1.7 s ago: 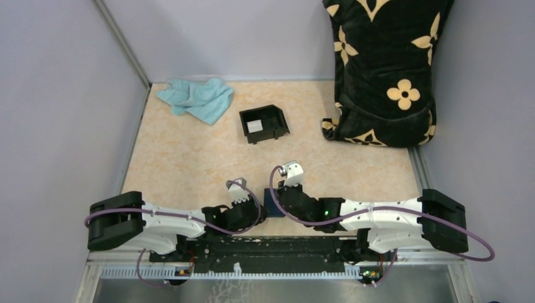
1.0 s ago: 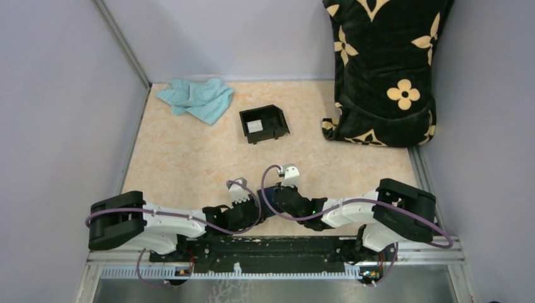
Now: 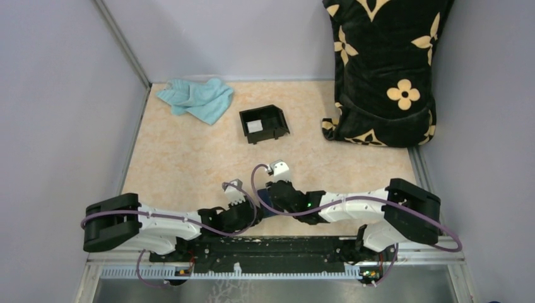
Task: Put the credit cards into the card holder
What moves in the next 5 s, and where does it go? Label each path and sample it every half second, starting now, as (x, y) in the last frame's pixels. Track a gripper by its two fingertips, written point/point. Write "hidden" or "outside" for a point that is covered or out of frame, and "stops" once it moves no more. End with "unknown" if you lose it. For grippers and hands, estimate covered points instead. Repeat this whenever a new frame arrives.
robot's right gripper: (270, 195)/(276, 193) (268, 201)/(274, 198) (275, 199)/(279, 196) (275, 197)/(276, 197) (272, 198)/(273, 198) (270, 197)/(270, 196) (270, 197)/(270, 197) (270, 198)/(270, 197) (269, 197)/(270, 197) (267, 197)/(267, 197) (261, 195)/(261, 195)

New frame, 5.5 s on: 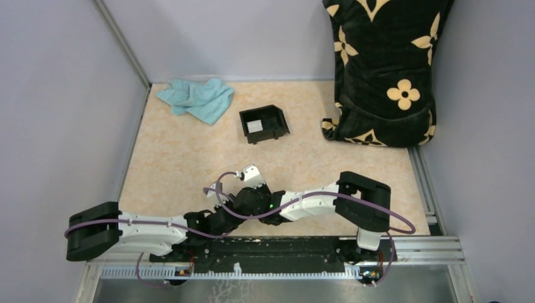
robot's left gripper: (247, 208)/(252, 205) (249, 205)/(252, 203) (251, 203)/(253, 202) (251, 203)/(253, 202) (251, 203)/(253, 202) (249, 204)/(251, 203) (246, 204)/(249, 202) (251, 202)/(252, 201) (259, 198)/(260, 197) (259, 196)/(262, 195) (228, 180)/(239, 175)
robot's right gripper: (260, 195)/(260, 194) (260, 195)/(260, 194) (260, 194)/(261, 194) (255, 195)/(255, 195) (254, 195)/(255, 195) (254, 200)/(259, 198) (259, 202)/(265, 198) (274, 192)/(277, 191) (286, 198)/(286, 198) (287, 198)/(288, 198) (311, 169)/(316, 168)

